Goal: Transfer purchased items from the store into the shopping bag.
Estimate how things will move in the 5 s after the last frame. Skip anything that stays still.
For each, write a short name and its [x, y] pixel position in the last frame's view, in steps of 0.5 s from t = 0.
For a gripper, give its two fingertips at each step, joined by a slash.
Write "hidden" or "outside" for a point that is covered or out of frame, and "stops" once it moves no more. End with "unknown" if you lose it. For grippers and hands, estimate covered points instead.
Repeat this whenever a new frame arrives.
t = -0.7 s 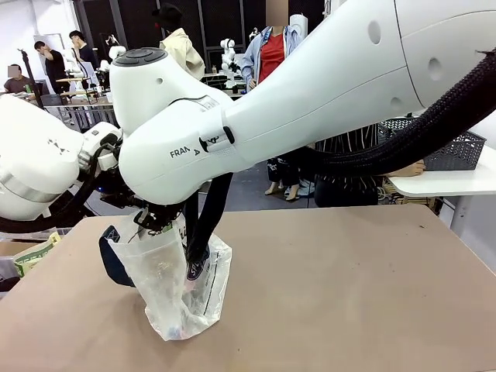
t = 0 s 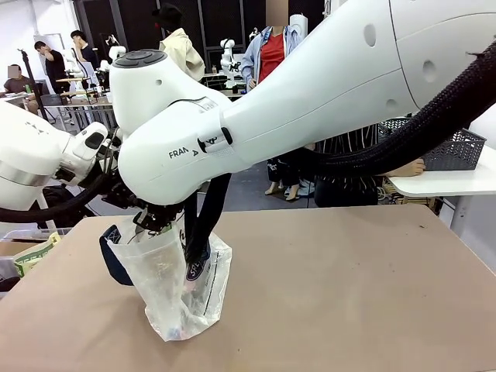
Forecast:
robot's left gripper: [171, 198]/[152, 208] [169, 200]/[152, 210] [168, 201]/[153, 211] [167, 202]/[153, 213] [167, 199]/[151, 210] [166, 197]/[149, 210] [168, 197]/[151, 211] [167, 201]/[156, 209] [163, 205]/[162, 206] stops
robot's right gripper: [168, 231]/[168, 232] [168, 232]/[167, 233] [167, 233]/[166, 234] [166, 233]/[165, 234] [165, 234]/[164, 234] [166, 233]/[165, 234] [167, 233]/[166, 234] [167, 233]/[167, 234] [168, 232]/[167, 233] [168, 232]/[166, 233] [174, 222]/[162, 233]

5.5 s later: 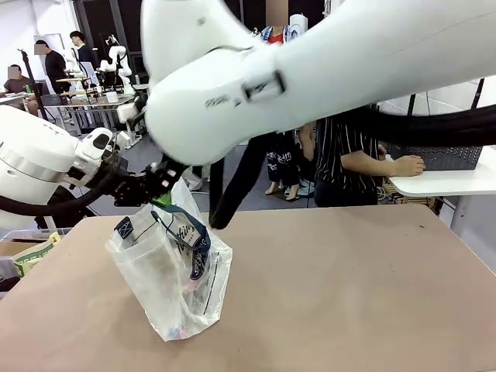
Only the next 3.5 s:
translucent white shopping bag with navy handles: [171, 264] [171, 262] [170, 256] [166, 244] [119, 239] [55, 242] [48, 248] [47, 248]
robot's left gripper: [165, 204]/[164, 205] [165, 204]/[164, 205] [170, 202]/[169, 203] [169, 195]/[168, 196] [127, 167]/[126, 167] [53, 175]/[51, 176] [40, 173]/[29, 178] [82, 121]/[54, 131]
robot's right gripper: [196, 180]/[167, 202] [314, 148]/[280, 161] [421, 191]/[382, 193] [416, 186]/[378, 189] stops

